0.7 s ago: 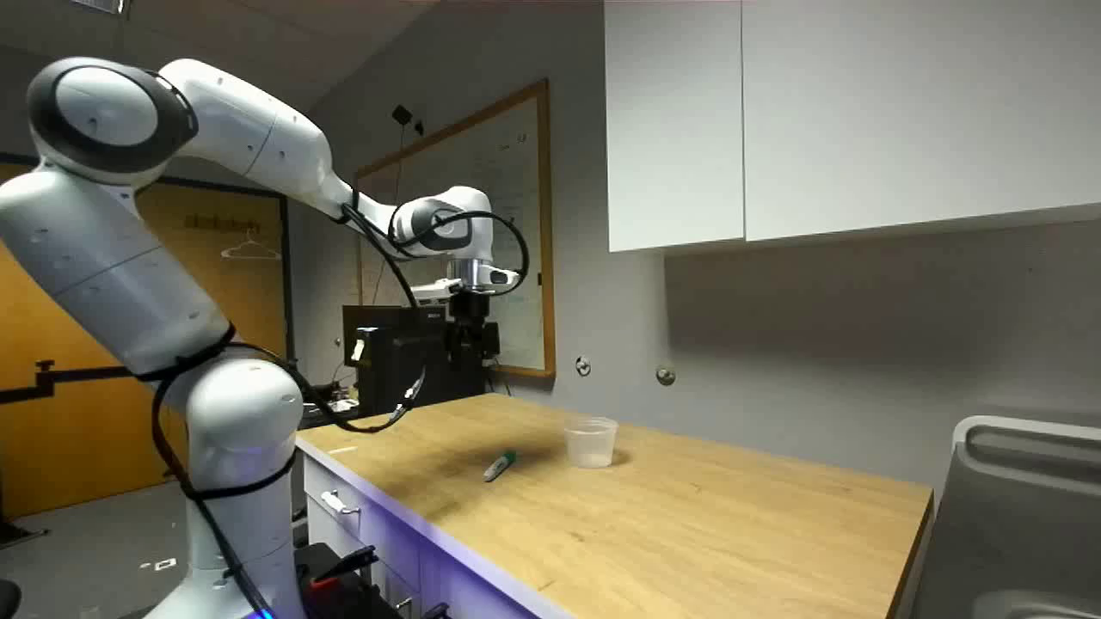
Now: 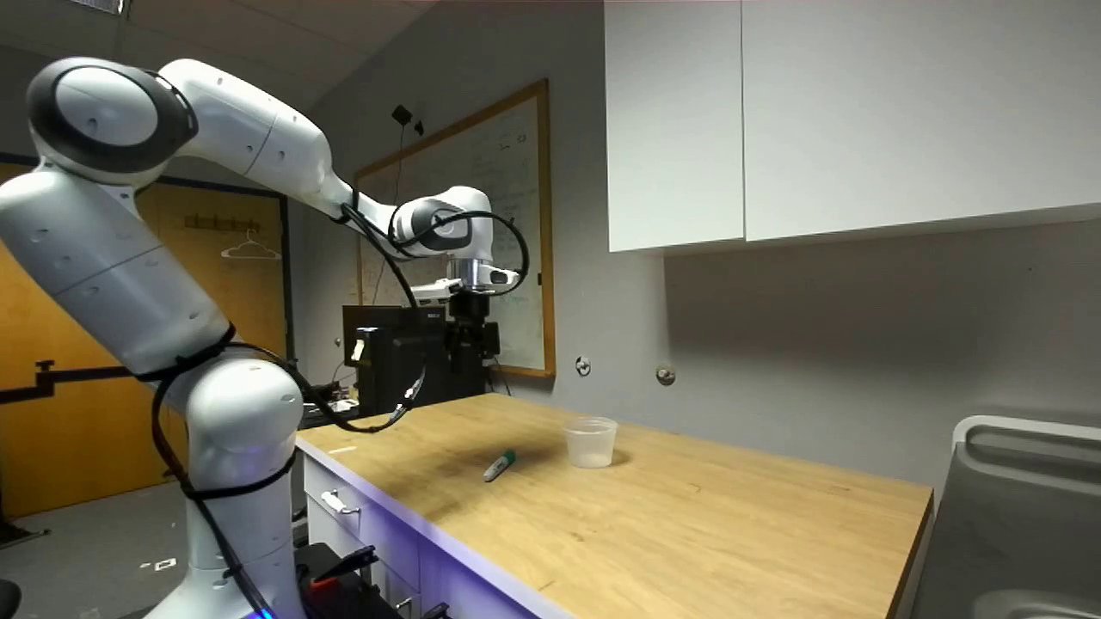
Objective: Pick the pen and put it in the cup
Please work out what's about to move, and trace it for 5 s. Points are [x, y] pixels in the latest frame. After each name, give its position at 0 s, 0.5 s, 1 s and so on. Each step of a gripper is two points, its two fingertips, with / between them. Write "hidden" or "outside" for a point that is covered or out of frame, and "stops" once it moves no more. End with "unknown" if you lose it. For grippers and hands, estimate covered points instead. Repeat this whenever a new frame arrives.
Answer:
green-capped marker pen: [499, 466] [499, 466] [499, 466] [499, 466] [499, 466] [499, 466] [496, 465] [494, 454] [500, 425] [505, 396] [553, 358]
gripper: [484, 377]/[458, 373] [484, 377]/[458, 373] [486, 378]/[459, 373] [508, 398]/[480, 391] [512, 428]/[480, 419] [508, 450]/[472, 441] [506, 461]/[472, 452] [499, 465]/[485, 462] [505, 453]/[498, 452] [513, 398]/[508, 398] [551, 357]/[547, 357]

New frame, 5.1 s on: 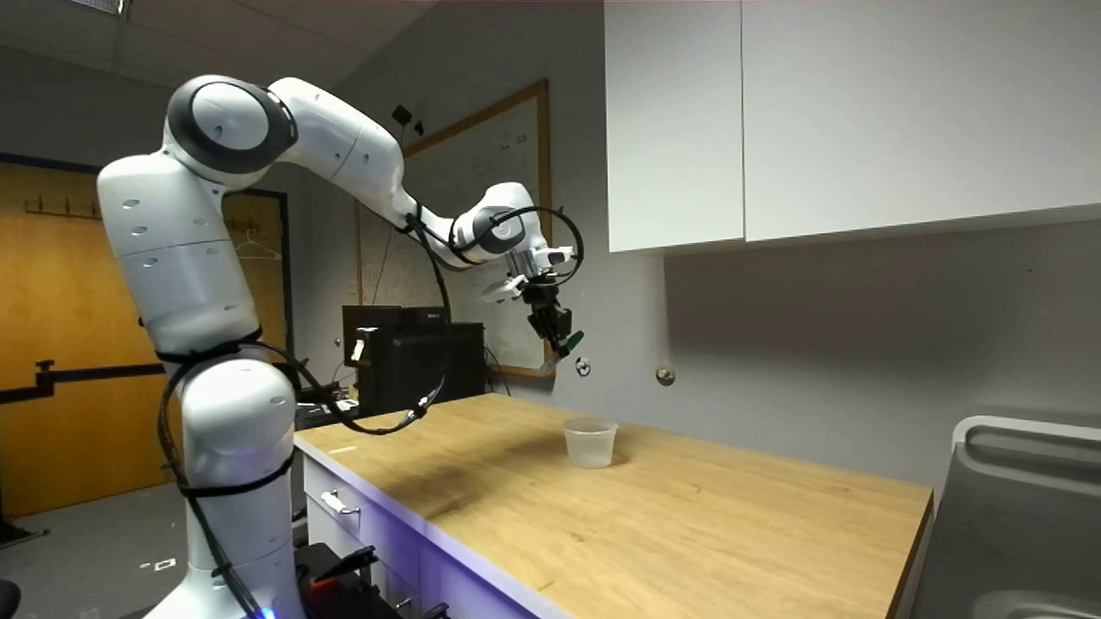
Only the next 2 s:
green-capped marker pen: [566, 347] [575, 374] [585, 400] [590, 419] [594, 432]
gripper: [564, 354]/[560, 353] [590, 368]/[585, 368] [590, 405]/[586, 404] [595, 421]/[589, 419] [594, 414]/[575, 409]

